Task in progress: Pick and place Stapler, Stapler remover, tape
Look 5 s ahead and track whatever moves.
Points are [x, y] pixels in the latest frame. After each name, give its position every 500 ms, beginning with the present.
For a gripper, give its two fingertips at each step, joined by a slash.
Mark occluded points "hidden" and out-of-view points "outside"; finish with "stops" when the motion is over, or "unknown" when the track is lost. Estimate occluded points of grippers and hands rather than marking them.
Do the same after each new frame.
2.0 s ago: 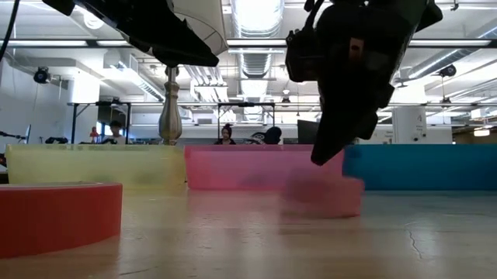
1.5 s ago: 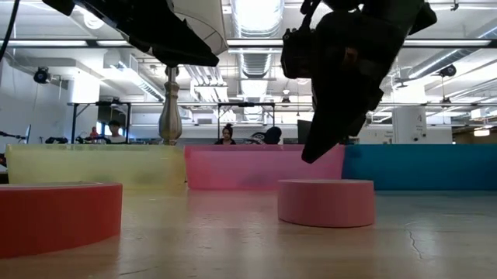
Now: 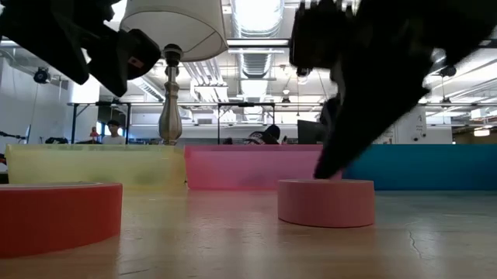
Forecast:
pink tape roll: [326, 203] [352, 163] [377, 123] [410, 130] hidden hidden hidden hidden hidden hidden hidden
robot's left gripper: [123, 91]/[88, 79] [123, 92]/[89, 80] [126, 90]/[93, 77] [135, 90]/[108, 77] [140, 87]/[118, 71] [143, 85]/[123, 66] [142, 77]/[118, 60] [9, 110]/outside outside outside outside
robot's right gripper: [324, 168]/[319, 175] [314, 207]/[312, 207] [363, 140]/[362, 140] [397, 109]/[398, 108] [410, 161]/[412, 159] [401, 170]/[403, 167] [387, 151]/[390, 147] [329, 93]/[333, 97] [302, 58]/[303, 66] [309, 75]/[310, 81] [308, 74]/[309, 79]

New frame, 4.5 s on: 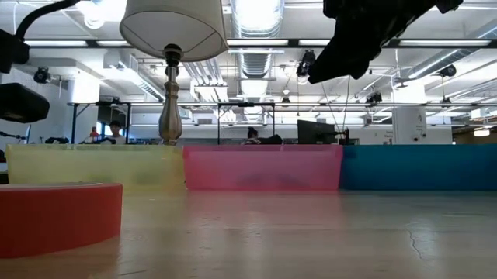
red tape roll: hidden hidden [101, 122] [141, 106] [209, 81] [261, 67] [263, 64] [265, 62] [267, 62] [269, 65] [278, 72]
robot's left gripper: outside outside [49, 157]/[42, 158] [183, 78]/[184, 80] [228, 57]/[230, 59] [253, 60]/[256, 62] [254, 57]/[258, 59] [256, 54]/[259, 56] [258, 53]/[262, 55] [258, 52]/[265, 56] [257, 59]/[265, 66]
robot's right gripper: [309, 75]/[310, 81] [308, 74]/[309, 79] [293, 51]/[295, 59] [285, 33]/[287, 45] [279, 22]/[283, 35] [262, 34]/[269, 44] [267, 40]/[274, 48] [272, 52]/[279, 58] [273, 53]/[278, 56] [274, 54]/[278, 58] [275, 57]/[280, 60]

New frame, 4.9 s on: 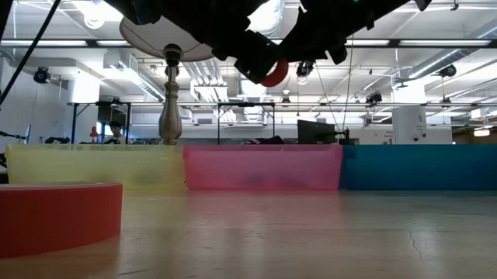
red tape roll: [270, 69] [309, 86] [351, 105] [416, 134] [443, 151] hidden hidden hidden hidden hidden hidden
robot's left gripper: [258, 59]/[265, 65] [257, 59]/[265, 67] [256, 62]/[264, 71] [258, 63]/[267, 71] [262, 63]/[270, 71] [262, 63]/[270, 71] [262, 63]/[270, 71] [262, 63]/[270, 71] [248, 64]/[252, 72] [159, 62]/[139, 44] [106, 134]/[64, 113]
robot's right gripper: [274, 55]/[279, 59] [285, 69]/[290, 71] [353, 97]/[359, 98] [411, 125]/[421, 124] [432, 149]/[442, 146] [430, 158]/[443, 154] [427, 150]/[441, 144] [406, 137]/[419, 133] [346, 109]/[354, 111] [342, 106]/[350, 109] [343, 106]/[350, 108]

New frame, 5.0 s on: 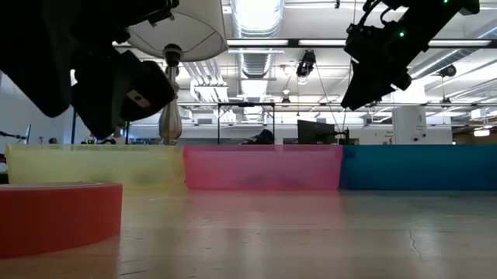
red tape roll: [54, 219] [54, 219] [54, 218] [63, 209] [116, 180] [168, 150] [215, 118] [241, 71] [238, 75] [241, 73] [243, 70]
robot's left gripper: [106, 134]/[64, 113] [122, 161]/[79, 145] [119, 185]/[77, 172] [112, 207]/[72, 197] [97, 222]/[80, 220] [173, 152]/[167, 152] [216, 109]/[218, 111] [232, 63]/[234, 66] [230, 67]/[232, 70] [231, 62]/[234, 65] [232, 59]/[235, 61]
robot's right gripper: [343, 106]/[350, 108] [343, 107]/[349, 107] [343, 106]/[348, 107] [337, 102]/[343, 103] [320, 84]/[326, 88] [319, 84]/[325, 88] [304, 74]/[309, 83] [260, 56]/[266, 69] [247, 56]/[254, 70] [243, 54]/[250, 68] [244, 59]/[250, 69]

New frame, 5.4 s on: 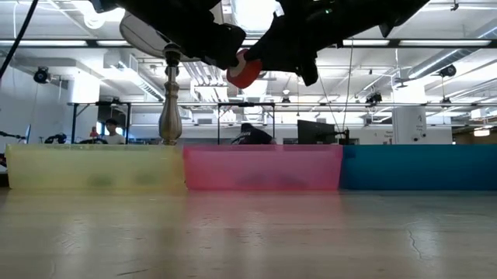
red tape roll: [245, 68] [269, 77] [294, 85] [309, 91] hidden hidden hidden hidden hidden hidden hidden
robot's left gripper: [232, 59]/[236, 61] [230, 61]/[239, 66] [226, 60]/[237, 67] [226, 62]/[237, 69] [228, 64]/[240, 69] [228, 64]/[240, 70] [229, 63]/[240, 69] [217, 22]/[228, 24] outside [129, 15]/[127, 7] [129, 11]/outside
robot's right gripper: [245, 59]/[249, 67] [245, 61]/[250, 69] [266, 72]/[270, 78] [344, 104]/[349, 107] [376, 141]/[381, 144] [384, 152]/[391, 156] [370, 131]/[372, 135] [345, 76]/[341, 81] [341, 51]/[337, 57] outside outside

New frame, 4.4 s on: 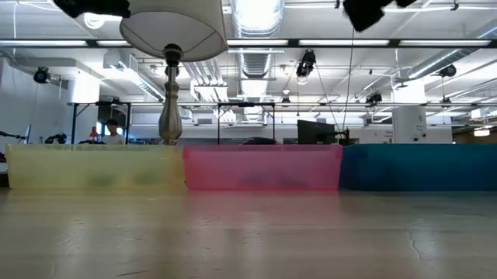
robot's left gripper: [129, 10]/[128, 2] [130, 5]/outside [133, 33]/[122, 20] [126, 42]/[115, 29] [123, 57]/[112, 45] [125, 71]/[116, 61] [125, 74]/[116, 63] stops
robot's right gripper: [359, 6]/[344, 20] outside outside [419, 6]/[403, 17] [415, 36]/[402, 45] [404, 59]/[393, 66] [391, 70]/[385, 76] stops

